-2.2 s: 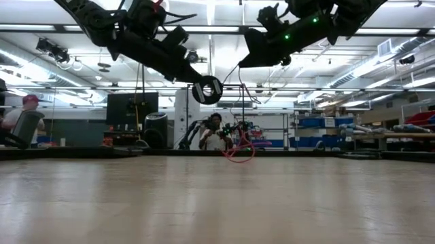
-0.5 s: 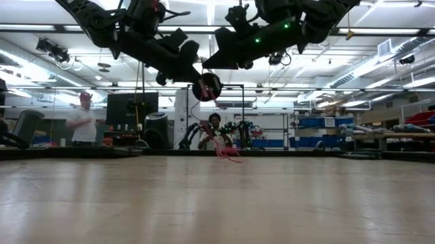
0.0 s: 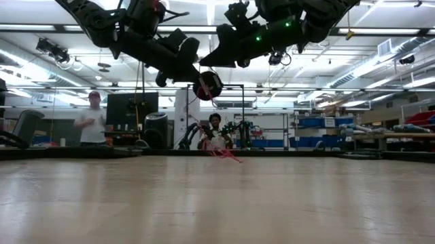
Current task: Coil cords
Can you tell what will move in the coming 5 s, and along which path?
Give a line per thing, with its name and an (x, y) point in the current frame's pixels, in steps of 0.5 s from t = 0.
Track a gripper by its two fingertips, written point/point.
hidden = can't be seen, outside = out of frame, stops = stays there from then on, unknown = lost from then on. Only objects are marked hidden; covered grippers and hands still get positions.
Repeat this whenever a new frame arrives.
black spool: (208, 86) (213, 86) (217, 95) (217, 86) (216, 77) (215, 73) (209, 80) (209, 63) (213, 62) (217, 61) (220, 51)
red cord: (212, 131) (213, 135) (213, 134) (214, 136) (215, 139) (215, 141) (214, 139) (218, 134) (221, 135) (224, 136) (227, 130)
robot's left gripper: (204, 81)/(204, 81) (209, 77)/(209, 77) (216, 88)/(216, 88) (219, 70)/(219, 70) (220, 63)/(220, 63) (213, 69)/(213, 69) (206, 74)/(206, 74) (206, 52)/(206, 52) (209, 59)/(209, 59) (214, 55)/(214, 55) (216, 45)/(216, 45)
robot's right gripper: (201, 64)/(201, 64) (197, 70)/(197, 70) (200, 68)/(200, 68) (201, 80)/(201, 80) (212, 96)/(213, 96) (227, 119)/(228, 119) (228, 114)/(229, 115) (228, 104)/(229, 105) (228, 102)/(230, 104) (223, 98)/(224, 99) (222, 102)/(224, 101)

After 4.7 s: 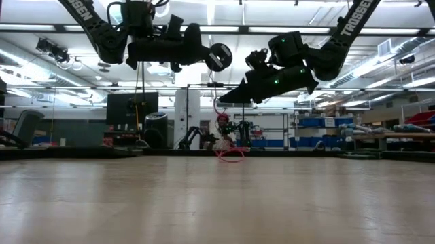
black spool: (218, 58) (221, 49) (221, 48) (221, 54) (215, 69) (208, 84) (206, 91) (210, 85) (206, 85) (204, 98) (204, 107)
red cord: (225, 136) (227, 128) (231, 128) (240, 134) (245, 123) (250, 113) (252, 104) (245, 106) (235, 114) (228, 114) (227, 112)
robot's left gripper: (214, 53)/(214, 53) (216, 44)/(216, 44) (216, 43)/(216, 43) (217, 50)/(217, 50) (209, 71)/(209, 71) (205, 84)/(205, 84) (204, 87)/(204, 87) (206, 82)/(206, 82) (200, 81)/(200, 81) (200, 93)/(200, 93) (202, 104)/(202, 104)
robot's right gripper: (221, 99)/(222, 100) (221, 101)/(222, 101) (224, 102)/(224, 102) (247, 116)/(247, 116) (269, 94)/(269, 94) (272, 52)/(272, 52) (264, 13)/(264, 13) (248, 12)/(248, 12) (223, 10)/(223, 10) (213, 12)/(213, 12) (222, 12)/(222, 12)

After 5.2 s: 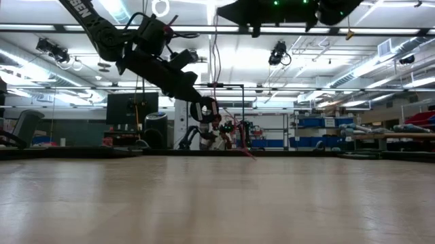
black spool: (205, 110) (210, 84) (215, 60) (220, 55) (221, 60) (220, 66) (220, 67) (221, 70) (220, 80) stops
red cord: (227, 110) (225, 111) (222, 127) (222, 138) (219, 142) (219, 142) (220, 142) (220, 142) (220, 142) (223, 143) (214, 146)
robot's left gripper: (204, 103)/(204, 103) (204, 78)/(204, 78) (207, 58)/(207, 58) (214, 52)/(215, 51) (217, 57)/(217, 57) (216, 65)/(217, 65) (215, 63)/(215, 63) (218, 67)/(218, 67) (218, 73)/(218, 73) (218, 75)/(218, 75) (218, 79)/(218, 79)
robot's right gripper: (218, 11)/(218, 11) outside (191, 38)/(191, 38) (229, 85)/(228, 89) (231, 73)/(232, 73) (229, 73)/(231, 73) (220, 75)/(221, 76) (226, 64)/(226, 64) (228, 67)/(228, 67) (225, 62)/(226, 62) (231, 60)/(231, 61)

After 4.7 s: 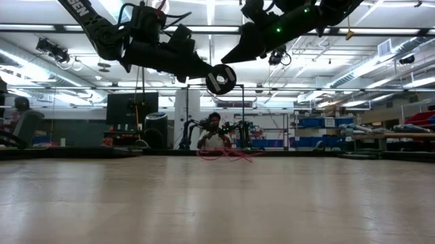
black spool: (221, 79) (220, 83) (223, 69) (224, 60) (224, 56) (225, 54) (225, 53) (225, 53) (225, 56) (221, 64) (216, 74)
red cord: (224, 144) (207, 148) (200, 146) (196, 144) (196, 143) (196, 142) (196, 141) (196, 141) (196, 142) (209, 143) (225, 143)
robot's left gripper: (219, 73)/(219, 73) (219, 78)/(219, 78) (221, 62)/(221, 62) (220, 55)/(220, 54) (219, 53)/(220, 53) (220, 49)/(220, 49) (221, 48)/(221, 48) (221, 48)/(221, 48) (221, 49)/(221, 48) (219, 63)/(219, 63) (213, 67)/(213, 67)
robot's right gripper: (223, 61)/(224, 61) (238, 84)/(239, 85) (229, 93)/(230, 95) (206, 91)/(207, 95) (200, 90)/(201, 94) (201, 94)/(202, 97) (201, 89)/(202, 91) (200, 89)/(201, 91) (201, 87)/(201, 88) (216, 100)/(216, 100) (245, 90)/(245, 90)

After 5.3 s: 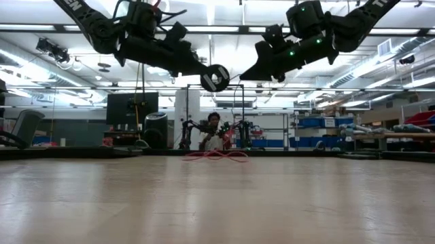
black spool: (215, 79) (215, 79) (212, 78) (213, 76) (219, 70) (221, 64) (222, 58) (223, 54) (224, 50) (224, 51) (222, 66)
red cord: (223, 142) (223, 137) (224, 145) (226, 146) (226, 145) (226, 145) (227, 144) (227, 143) (227, 143) (228, 143) (237, 141)
robot's left gripper: (212, 72)/(212, 72) (207, 76)/(207, 76) (205, 74)/(205, 74) (206, 72)/(206, 72) (212, 65)/(212, 65) (214, 59)/(214, 59) (215, 54)/(215, 55) (215, 51)/(215, 51) (216, 48)/(216, 48) (216, 47)/(216, 47) (214, 61)/(214, 61)
robot's right gripper: (242, 78)/(242, 78) (231, 59)/(231, 59) (212, 67)/(214, 69) (232, 104)/(234, 104) (233, 120)/(237, 119) (229, 127)/(233, 126) (226, 121)/(229, 121) (228, 117)/(231, 118) (228, 116)/(230, 116) (229, 116)/(229, 116) (250, 106)/(251, 106)

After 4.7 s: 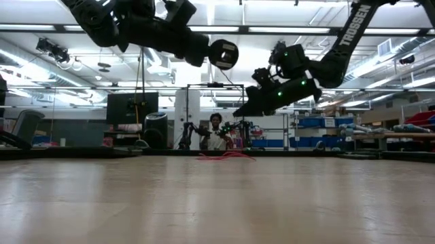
black spool: (224, 54) (222, 75) (222, 82) (215, 87) (215, 86) (216, 85) (221, 73) (226, 65) (225, 67) (224, 69) (222, 71)
red cord: (230, 143) (242, 140) (246, 137) (247, 131) (232, 132) (217, 133) (215, 134) (220, 137) (225, 138) stops
robot's left gripper: (215, 52)/(215, 52) (215, 70)/(215, 70) (214, 78)/(214, 78) (208, 82)/(208, 82) (204, 83)/(204, 83) (207, 82)/(207, 82) (215, 70)/(215, 70) (219, 64)/(219, 64) (217, 67)/(217, 67) (216, 68)/(216, 68) (213, 72)/(213, 72)
robot's right gripper: (235, 115)/(235, 115) (256, 96)/(256, 96) (259, 84)/(259, 84) (251, 71)/(251, 71) (236, 51)/(236, 51) (215, 55)/(215, 55) (209, 57)/(209, 57) (223, 90)/(224, 90) (244, 112)/(246, 112) (251, 122)/(253, 122) (258, 110)/(258, 112)

